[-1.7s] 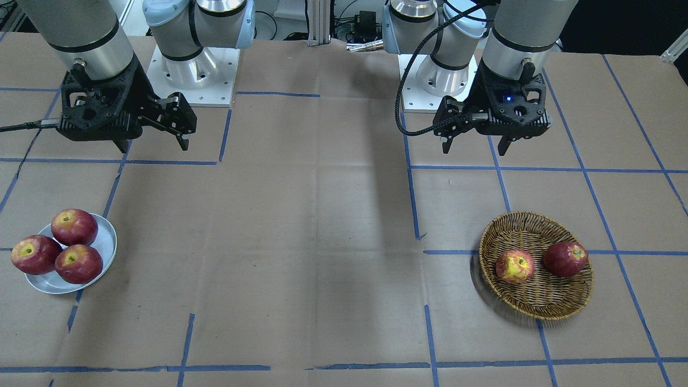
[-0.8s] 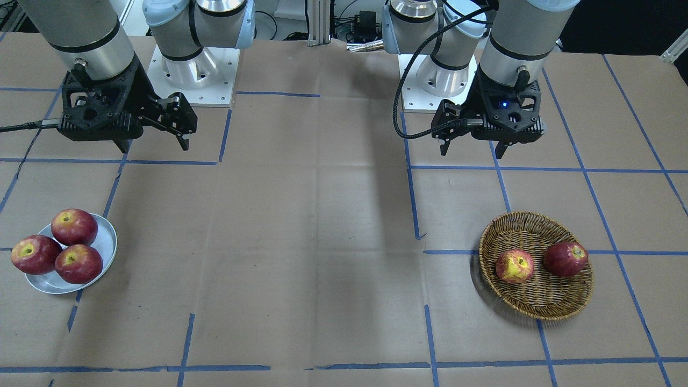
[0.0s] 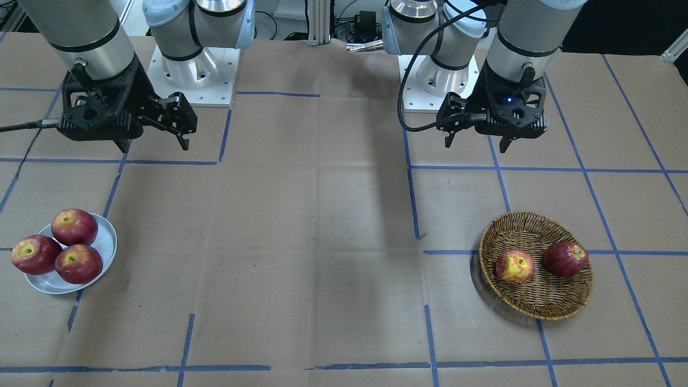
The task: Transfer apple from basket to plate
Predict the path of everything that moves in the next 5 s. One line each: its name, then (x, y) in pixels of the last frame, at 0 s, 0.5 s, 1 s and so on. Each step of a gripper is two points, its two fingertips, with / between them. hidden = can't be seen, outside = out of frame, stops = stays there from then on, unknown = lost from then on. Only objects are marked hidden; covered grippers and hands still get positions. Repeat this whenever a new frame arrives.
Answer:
red-yellow apple: (515, 266) (515, 266) (515, 266) (515, 266) (515, 266) (516, 270) (508, 277) (454, 274) (396, 267) (334, 254) (319, 249)
robot's left gripper: (498, 149)/(449, 144) (500, 155)/(451, 148) (529, 189)/(483, 182) (546, 238)/(503, 232) (539, 261)/(501, 251) (527, 266)/(500, 259) (522, 273)/(499, 268) (449, 269)/(424, 264) (368, 250)/(346, 246) (341, 248)/(320, 244) (331, 243)/(310, 238)

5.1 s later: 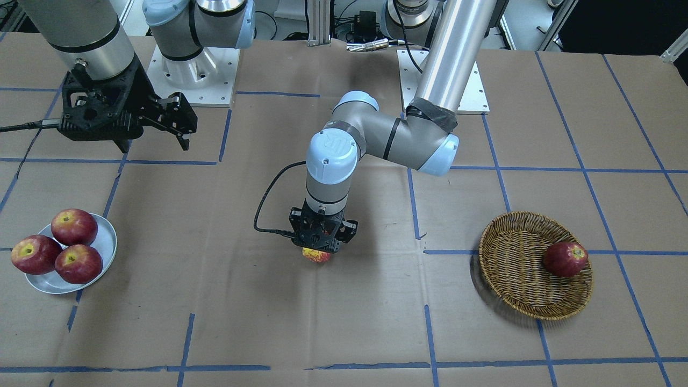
red-yellow apple: (317, 248) (317, 245) (317, 244) (317, 244) (317, 244) (317, 244) hidden hidden hidden (313, 247) (254, 242)
robot's left gripper: (332, 243)/(308, 237) (346, 239)/(307, 231) (409, 194)/(364, 188) (486, 120)/(437, 118) (488, 101)/(440, 98) (484, 106)/(435, 100) (484, 109)/(435, 102) (484, 113)/(435, 106) stops
robot's right gripper: (184, 146)/(130, 148) (183, 146)/(129, 148) (182, 145)/(126, 147) (197, 151)/(143, 155) (278, 191)/(230, 194) (321, 212)/(280, 214) (328, 226)/(289, 228) (333, 238)/(294, 240) (331, 244)/(294, 246) (322, 247)/(298, 248) (281, 242)/(255, 242)

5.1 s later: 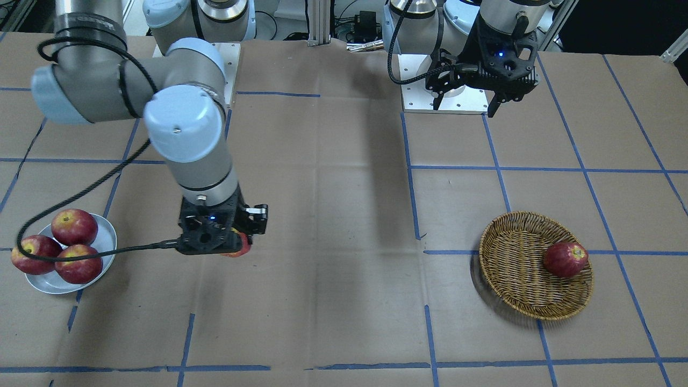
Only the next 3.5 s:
red-yellow apple: (234, 241) (154, 239) (73, 236) (35, 237) (41, 241) (44, 240) (46, 238) (49, 236)
robot's right gripper: (254, 239)/(226, 240) (140, 235)/(109, 241) (56, 230)/(25, 239) (60, 233)/(31, 242) (64, 235)/(36, 244) (55, 229)/(3, 242) (91, 198)/(34, 206) (164, 147)/(109, 150)

